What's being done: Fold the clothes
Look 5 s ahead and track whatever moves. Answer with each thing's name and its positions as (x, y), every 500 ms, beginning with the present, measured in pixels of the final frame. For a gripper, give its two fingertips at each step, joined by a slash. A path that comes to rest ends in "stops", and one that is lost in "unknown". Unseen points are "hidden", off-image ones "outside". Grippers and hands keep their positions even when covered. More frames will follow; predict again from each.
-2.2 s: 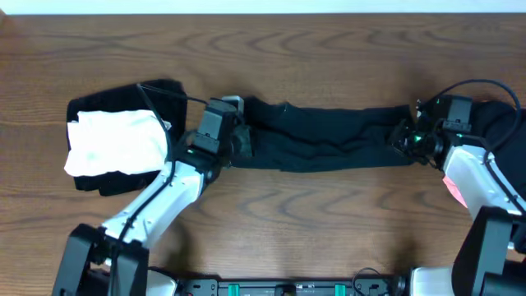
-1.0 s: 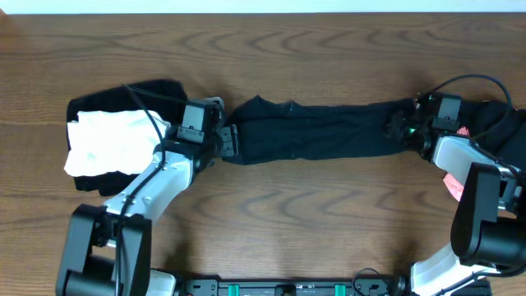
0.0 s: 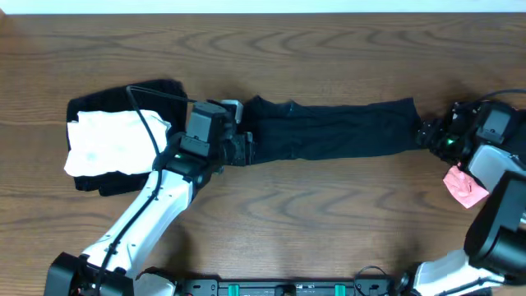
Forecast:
dark navy garment: (319, 131) (319, 131) (316, 132) (341, 128) (350, 127) (343, 129) (342, 129) (325, 130) (313, 130) (313, 130) (318, 130)
robot's left gripper: (237, 138)/(259, 141) (239, 139)/(261, 143) (239, 142)/(261, 145) (239, 141)/(261, 145) (234, 140)/(257, 144) (231, 142)/(254, 146) (230, 143)/(254, 147) (230, 147)/(253, 151) (234, 139)/(257, 144) (275, 137)/(295, 141) (282, 139)/(300, 135)
robot's right gripper: (415, 127)/(434, 141) (390, 120)/(406, 129) (394, 134)/(394, 134) (446, 99)/(446, 99) (368, 102)/(368, 102) (308, 128)/(330, 120) (359, 117)/(359, 117) (289, 118)/(289, 118) (315, 116)/(315, 116) (348, 122)/(369, 127) (348, 122)/(369, 128)

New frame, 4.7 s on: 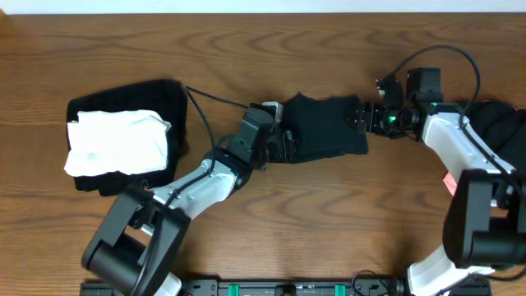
dark navy garment: (313, 130) (321, 130) (329, 131) (333, 130) (329, 130) (321, 130) (317, 130) (317, 130) (307, 134) stops
robot's left gripper: (282, 137)/(301, 140) (281, 138)/(298, 134) (277, 148)/(294, 142) (277, 149)/(294, 143) (281, 148)/(298, 142) (276, 157)/(293, 152) (276, 157)/(293, 152) (276, 157)/(293, 152) (276, 157)/(293, 152) (276, 158)/(294, 154) (274, 145)/(291, 138)
robot's right gripper: (347, 119)/(370, 123) (347, 123)/(361, 126) (352, 130)/(352, 130) (378, 119)/(378, 119) (347, 126)/(347, 126) (311, 135)/(321, 131) (309, 123)/(314, 121) (330, 118)/(330, 118) (295, 126)/(295, 126) (301, 122)/(302, 122) (314, 149)/(314, 149)

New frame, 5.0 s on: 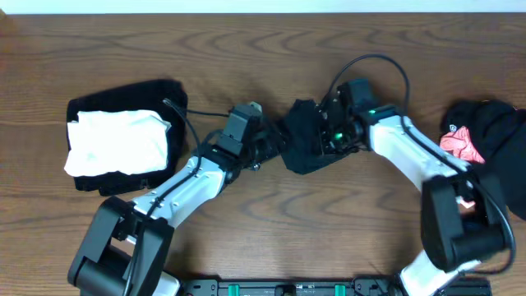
robot's left gripper: (274, 145)/(291, 138) (265, 140)/(279, 129) (268, 145)/(283, 135) (271, 142)/(287, 131) (283, 140)/(299, 130) (278, 149)/(295, 137) (282, 147)/(300, 139) (283, 146)/(303, 138) (288, 146)/(309, 133) (298, 139)/(304, 135) (297, 144)/(299, 143)
robot's right gripper: (314, 149)/(314, 149) (316, 136)/(316, 136) (327, 137)/(327, 137) (322, 147)/(322, 147) (322, 147)/(322, 147) (322, 148)/(322, 148) (321, 148)/(321, 148) (322, 149)/(322, 149) (322, 150)/(322, 150) (322, 152)/(322, 152) (334, 142)/(349, 144)

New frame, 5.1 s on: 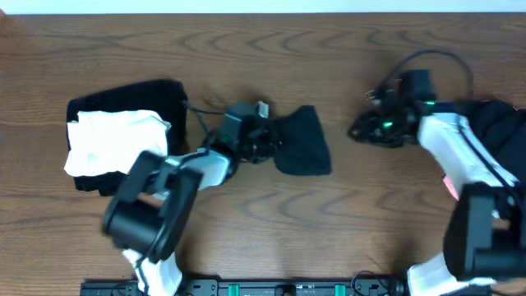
dark navy garment: (300, 142) (231, 84) (112, 104) (118, 134) stops
robot's left gripper: (292, 139)/(293, 139) (214, 84)/(215, 83) (93, 107)/(93, 105) (106, 147)/(105, 138) (76, 148)/(76, 116) (151, 132)/(175, 121) (175, 145)/(222, 153) (153, 144)/(204, 151) stops
robot's right gripper: (350, 133)/(365, 137) (361, 131)/(376, 135) (360, 134)/(375, 138) (362, 134)/(376, 138) (362, 134)/(377, 138) (360, 126)/(375, 130) (382, 103)/(408, 98) (396, 144)/(449, 129) (392, 152)/(444, 138) (399, 158)/(451, 152) (380, 194)/(424, 190)

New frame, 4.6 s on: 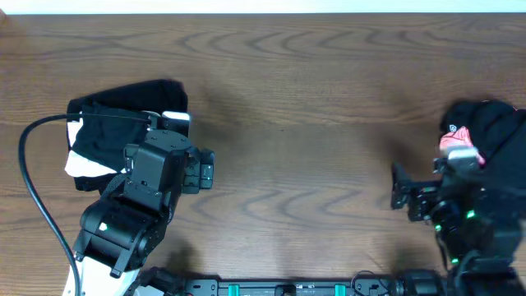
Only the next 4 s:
robot's left gripper: (155, 143)/(205, 150) (155, 143)/(205, 150) (155, 143)/(205, 150) (155, 143)/(205, 150) (148, 153)/(198, 159) (119, 165)/(166, 156) (136, 179)/(179, 174) stops
robot's right gripper: (394, 164)/(445, 159) (379, 195)/(423, 191) (374, 197)/(415, 194) stops

